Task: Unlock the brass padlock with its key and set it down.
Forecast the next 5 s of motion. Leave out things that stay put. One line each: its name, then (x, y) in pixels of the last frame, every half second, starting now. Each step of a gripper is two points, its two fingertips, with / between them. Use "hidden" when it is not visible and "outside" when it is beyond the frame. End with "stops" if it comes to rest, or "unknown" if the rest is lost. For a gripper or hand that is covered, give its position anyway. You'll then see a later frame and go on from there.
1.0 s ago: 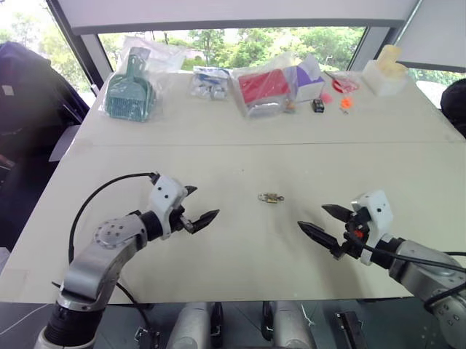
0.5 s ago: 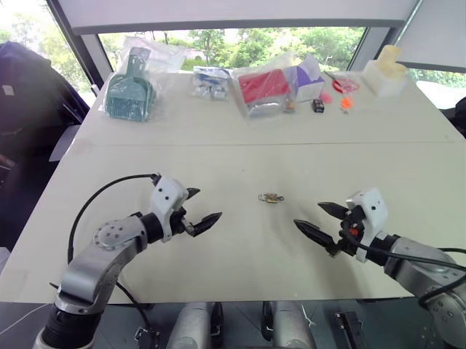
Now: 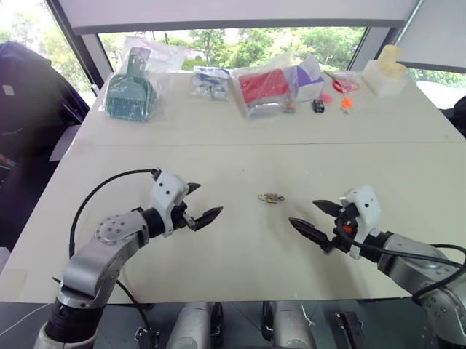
brass padlock with key: (271, 198) (273, 198) (276, 198) (273, 189) (267, 174) (277, 150) (278, 153) (278, 143) (274, 142) (279, 140) (283, 152)
left gripper: (201, 185)/(223, 207) (237, 185)/(249, 211) (272, 186)/(275, 214) (277, 180)/(279, 202) (272, 169)/(275, 180) (282, 145)/(282, 159) (282, 147)/(285, 161) (284, 135)/(284, 150) (280, 133)/(278, 146) (285, 131)/(284, 146) (293, 143)/(289, 160)
right gripper: (312, 201)/(288, 218) (321, 207)/(295, 222) (329, 213)/(302, 227) (324, 202)/(297, 212) (309, 182)/(285, 188) (293, 152)/(281, 150) (290, 145)/(288, 147) (288, 136)/(286, 138) (283, 133)/(282, 135) (300, 134)/(299, 137) (296, 147)/(280, 148)

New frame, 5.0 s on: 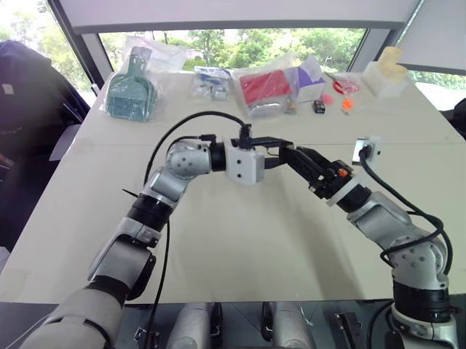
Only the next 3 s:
brass padlock with key: (283, 152) (282, 154) (284, 161) (279, 161) (269, 162) (276, 167) (272, 187)
left gripper: (293, 143)/(289, 160) (291, 146)/(288, 163) (265, 127)/(269, 164) (269, 126)/(274, 161) (273, 119)/(267, 161) (240, 149)/(245, 178) (230, 179)/(238, 208)
right gripper: (296, 147)/(280, 148) (282, 148)/(278, 151) (281, 156)/(279, 159) (277, 156)/(275, 158) (269, 159)/(267, 161) (275, 164)/(273, 167) (271, 184)/(269, 187)

